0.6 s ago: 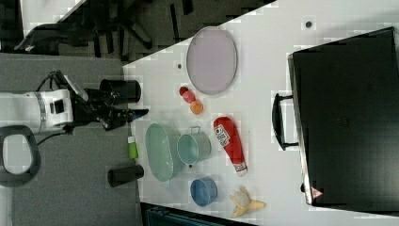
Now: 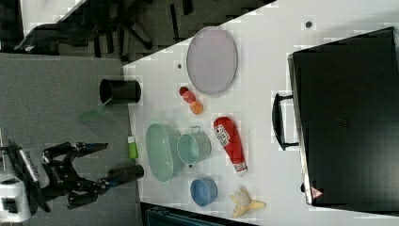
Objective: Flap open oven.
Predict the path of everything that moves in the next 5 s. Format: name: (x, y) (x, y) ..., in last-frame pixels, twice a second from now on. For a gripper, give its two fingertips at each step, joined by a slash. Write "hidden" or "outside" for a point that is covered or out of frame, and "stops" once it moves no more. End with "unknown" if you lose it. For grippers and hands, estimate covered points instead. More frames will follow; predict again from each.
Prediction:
oven door with black handle: (292, 121) (292, 121) (292, 121) (292, 121) (292, 121) (292, 121) (292, 121) (292, 121) (290, 121) (283, 120) (280, 119)
black robot gripper: (107, 145)/(117, 181) (133, 147)/(134, 168) (158, 148)/(152, 155) (197, 140)/(188, 145) (230, 134)/(221, 139) (260, 130)/(252, 133) (290, 126)/(284, 128) (297, 124)/(291, 125) (291, 123)/(286, 123) (276, 120)/(273, 121) (268, 122)/(265, 123)

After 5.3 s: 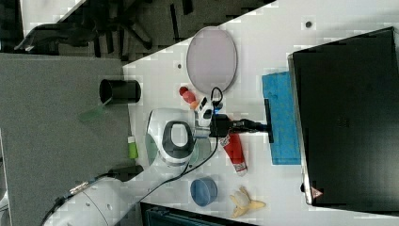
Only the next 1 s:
black robot gripper: (270, 128)/(267, 129) (259, 121)/(255, 122) (248, 114)/(244, 116)

